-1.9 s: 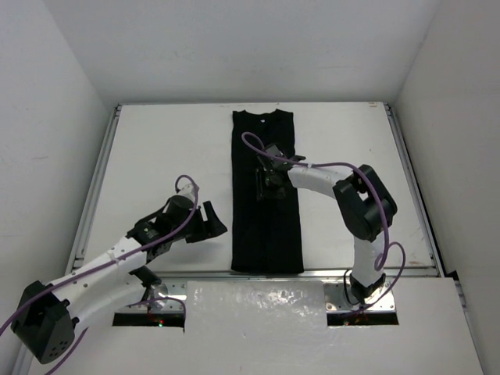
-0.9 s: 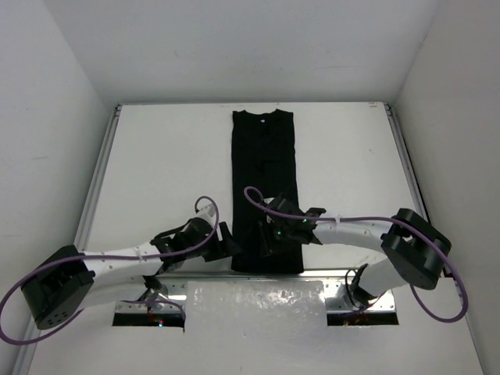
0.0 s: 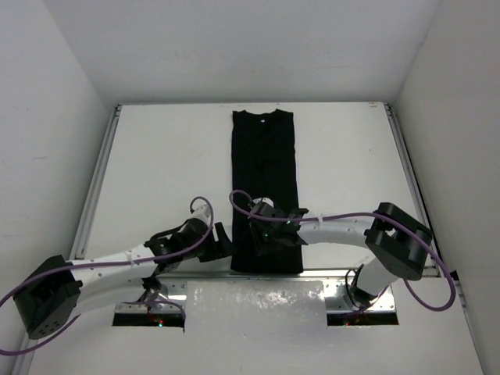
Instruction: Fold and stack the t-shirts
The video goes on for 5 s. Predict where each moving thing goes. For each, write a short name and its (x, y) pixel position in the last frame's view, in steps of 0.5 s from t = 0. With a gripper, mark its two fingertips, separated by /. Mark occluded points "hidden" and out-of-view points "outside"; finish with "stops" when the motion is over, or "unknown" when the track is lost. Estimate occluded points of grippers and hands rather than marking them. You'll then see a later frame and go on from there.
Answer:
left gripper: (236, 249)/(219, 223) (234, 249)/(217, 222) (234, 248)/(217, 221) (235, 248)/(217, 220) (234, 250)/(219, 222) (237, 252)/(230, 227) (238, 261)/(231, 234) (238, 273)/(228, 243) (240, 271)/(228, 240) (239, 269)/(233, 255) (242, 264)/(240, 260)
right gripper: (257, 255)/(252, 225) (257, 254)/(249, 226) (259, 252)/(251, 224) (264, 253)/(257, 224) (273, 260)/(267, 231) (280, 258)/(275, 229) (285, 264)/(283, 233) (288, 274)/(292, 241) (288, 275)/(294, 242) (292, 272)/(295, 256) (292, 265)/(294, 260)

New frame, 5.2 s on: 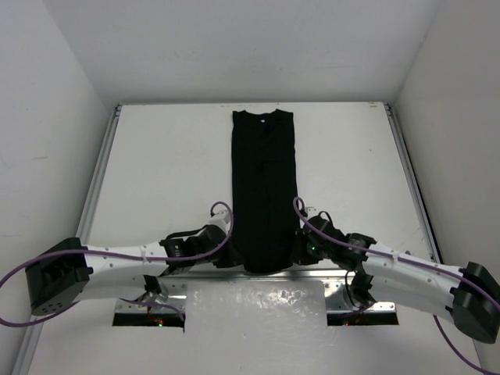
black t-shirt: (265, 191) (264, 180) (264, 171) (264, 166) (264, 162) (264, 160) (264, 160) (264, 160) (264, 160) (264, 166) (265, 174)
left gripper: (245, 262)/(242, 258) (244, 233)/(241, 229) (245, 209)/(243, 205) (245, 183)/(244, 179) (246, 170)/(245, 166) (247, 167)/(242, 159) (246, 178)/(237, 159) (239, 200)/(233, 181) (237, 201)/(233, 192) (234, 209)/(232, 205) (233, 218)/(227, 207)
right gripper: (291, 262)/(293, 257) (292, 240)/(294, 236) (291, 217)/(293, 212) (286, 189)/(287, 185) (282, 172)/(283, 168) (280, 168)/(283, 157) (278, 172)/(285, 142) (284, 204)/(292, 174) (289, 201)/(293, 190) (294, 208)/(296, 203) (297, 218)/(302, 204)

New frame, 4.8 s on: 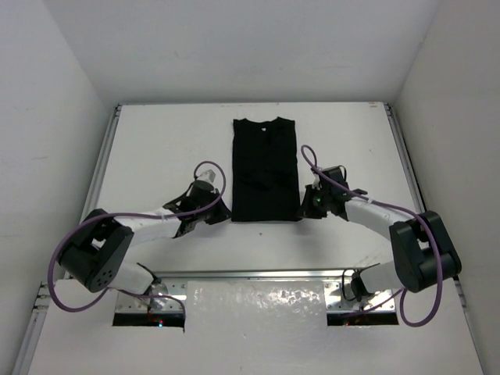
left gripper: (232, 216)/(230, 213) (236, 218)/(224, 194) (257, 188)/(252, 183) (259, 182)/(255, 176) (263, 172)/(254, 161) (239, 201)/(226, 180) (228, 222)/(217, 204) (230, 225)/(227, 221) (229, 217)/(227, 214) (228, 197)/(226, 194) (228, 162)/(226, 159)
right gripper: (298, 216)/(299, 212) (292, 217)/(304, 188) (276, 190)/(282, 181) (276, 176)/(282, 167) (276, 165)/(291, 142) (286, 199)/(302, 167) (289, 222)/(303, 191) (290, 224)/(294, 217) (290, 218)/(292, 214) (290, 203)/(292, 199) (287, 165)/(288, 161)

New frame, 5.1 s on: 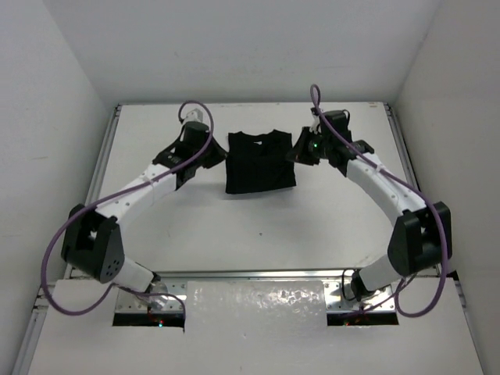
black t-shirt: (260, 162) (262, 158) (262, 147) (263, 138) (265, 137) (265, 144) (259, 183) (254, 197) (251, 194) stops
left gripper: (228, 156)/(227, 153) (234, 133)/(233, 130) (234, 122)/(232, 119) (238, 114)/(231, 105) (249, 119)/(234, 101) (260, 150)/(250, 134) (248, 188)/(240, 173) (240, 202)/(234, 188) (240, 203)/(234, 189) (241, 194)/(234, 179) (232, 169)/(224, 158)
right gripper: (286, 159)/(287, 155) (283, 132)/(285, 129) (279, 125)/(282, 121) (280, 121)/(289, 109) (278, 121)/(294, 99) (277, 147)/(288, 133) (277, 195)/(286, 185) (267, 205)/(275, 198) (273, 178)/(277, 173) (275, 164)/(278, 161) (273, 159)/(291, 134)

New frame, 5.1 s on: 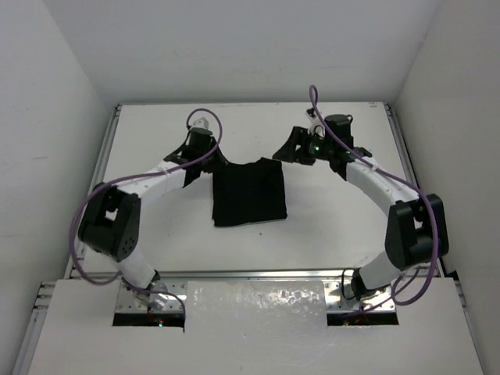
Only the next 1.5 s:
left gripper: (229, 163)/(221, 153) (207, 175)/(192, 160) (181, 184)/(157, 165) (155, 192)/(122, 170)
right gripper: (273, 158)/(295, 127) (293, 184)/(308, 152) (316, 206)/(327, 172) (339, 227)/(345, 191)

